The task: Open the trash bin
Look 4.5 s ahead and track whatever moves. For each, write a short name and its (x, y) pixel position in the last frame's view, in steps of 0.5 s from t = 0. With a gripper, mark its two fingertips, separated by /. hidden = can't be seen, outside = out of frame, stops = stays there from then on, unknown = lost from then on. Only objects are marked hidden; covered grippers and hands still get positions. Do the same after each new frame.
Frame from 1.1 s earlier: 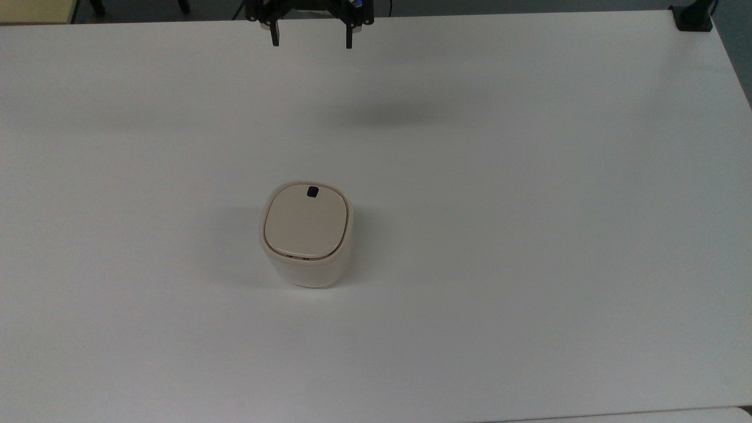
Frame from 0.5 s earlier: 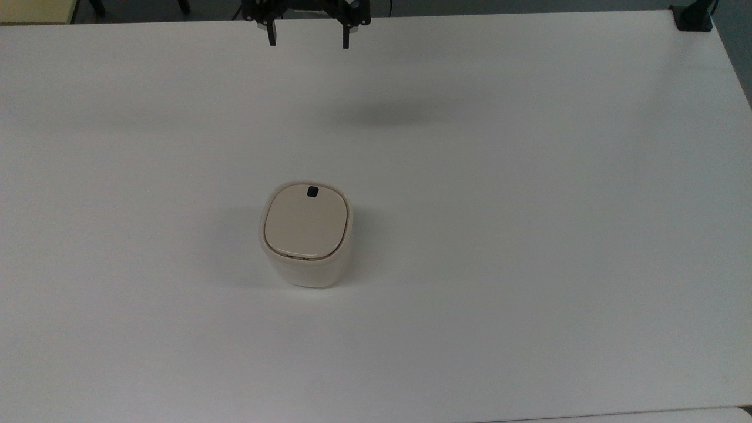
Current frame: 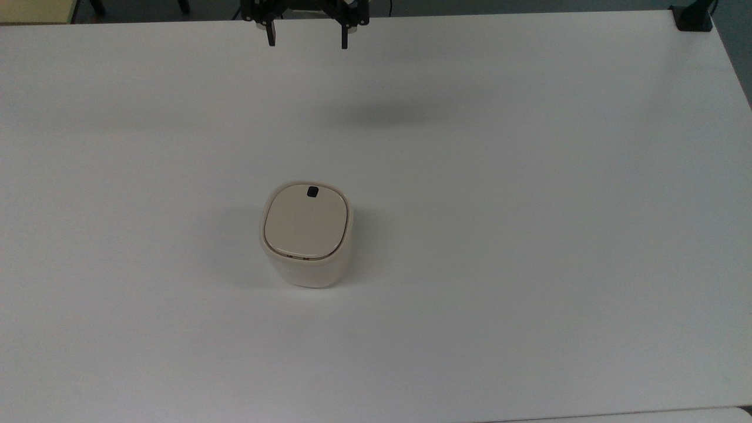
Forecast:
gripper: (276, 42)/(342, 45) (292, 48)/(327, 49) (310, 58)/(311, 58) (313, 105)/(314, 105) (318, 158)/(318, 158) (316, 188)/(317, 188) (314, 196)/(315, 196) (311, 190)/(311, 190) (299, 89)/(300, 89) (276, 50)/(309, 52)

